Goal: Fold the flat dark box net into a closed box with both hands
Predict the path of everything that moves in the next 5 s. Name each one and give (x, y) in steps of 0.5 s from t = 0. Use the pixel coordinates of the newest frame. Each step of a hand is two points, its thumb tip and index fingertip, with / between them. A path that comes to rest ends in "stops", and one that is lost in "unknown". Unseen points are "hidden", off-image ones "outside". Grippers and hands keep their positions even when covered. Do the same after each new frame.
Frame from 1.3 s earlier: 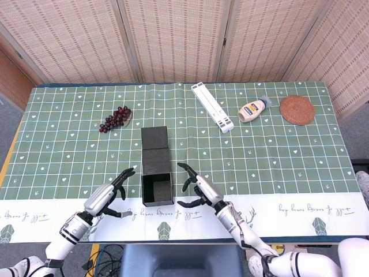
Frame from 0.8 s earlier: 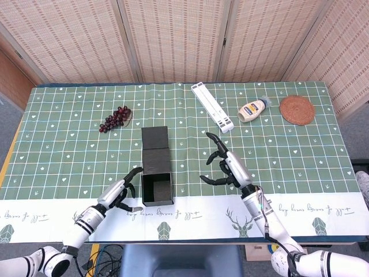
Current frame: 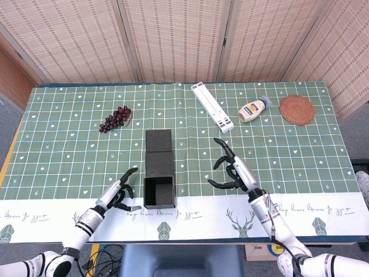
dark folding box: (160, 170) (160, 170) (160, 170) (164, 174) (173, 183) (173, 198) (166, 194) (161, 188) (157, 184) (156, 177) (159, 178)
left robot hand: (141, 207)/(138, 168) (146, 209)/(143, 171) (147, 210)/(146, 173) (150, 215)/(148, 179) (155, 225)/(155, 187) (156, 220)/(160, 182) (152, 202)/(153, 168) (147, 199)/(145, 163) (139, 200)/(136, 162) (122, 207)/(125, 167) (119, 207)/(122, 167)
right robot hand: (208, 181)/(214, 138) (210, 181)/(216, 139) (211, 181)/(216, 144) (205, 183)/(207, 153) (188, 178)/(186, 145) (164, 183)/(161, 143) (154, 194)/(146, 152) (154, 189)/(144, 160) (153, 182)/(144, 167) (155, 181)/(150, 171) (161, 182)/(156, 174)

